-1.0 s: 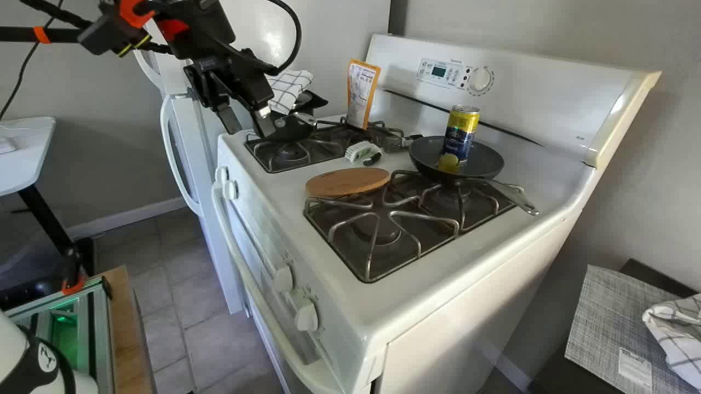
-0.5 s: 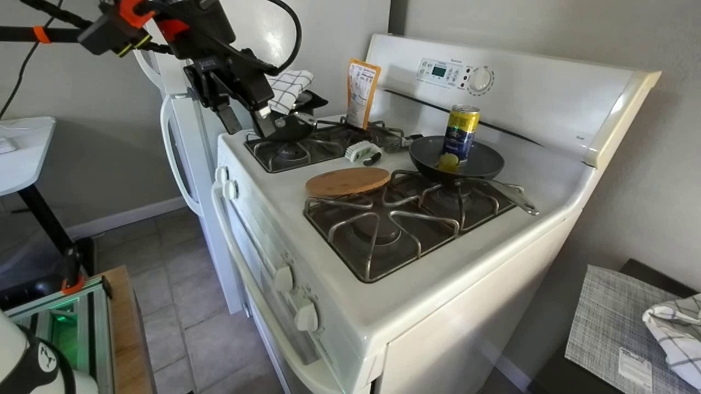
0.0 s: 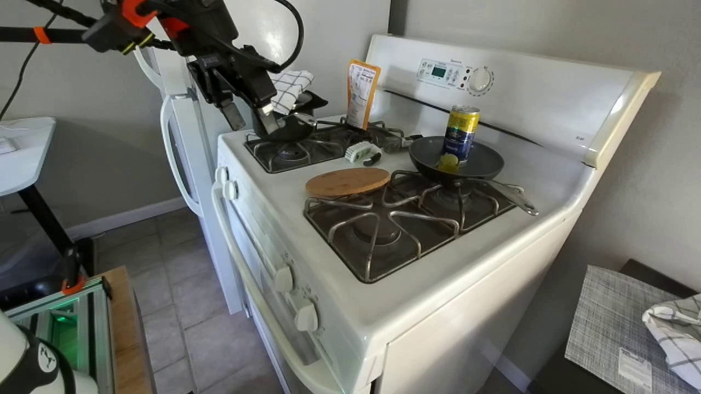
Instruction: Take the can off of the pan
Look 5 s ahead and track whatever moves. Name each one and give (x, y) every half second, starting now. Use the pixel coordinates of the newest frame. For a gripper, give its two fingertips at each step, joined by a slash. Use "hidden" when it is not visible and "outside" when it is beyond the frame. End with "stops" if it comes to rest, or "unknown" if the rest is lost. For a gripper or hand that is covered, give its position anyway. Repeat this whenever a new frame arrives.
gripper: (274, 133)/(242, 131) (328, 109)/(295, 100) (419, 71)/(377, 51) (446, 63)/(401, 44) (446, 65)/(402, 47) (460, 90)/(418, 73) (486, 106)/(444, 93) (486, 109)/(445, 99) (487, 123)/(448, 110) (482, 129)/(447, 117) (476, 127)/(451, 119)

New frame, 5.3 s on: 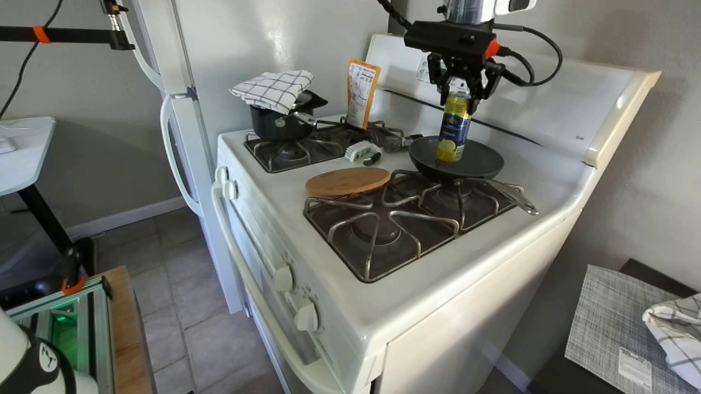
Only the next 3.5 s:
yellow and blue drink can: (455, 127) (440, 95) (420, 81) (399, 93) (398, 109) (397, 126) (397, 133) (398, 135)
gripper: (471, 115)/(446, 108) (465, 67)/(438, 63) (430, 60)/(404, 56) (412, 83)/(387, 78) (411, 104)/(388, 99) (410, 115)/(388, 110) (410, 122)/(387, 117) (427, 94)/(392, 87)

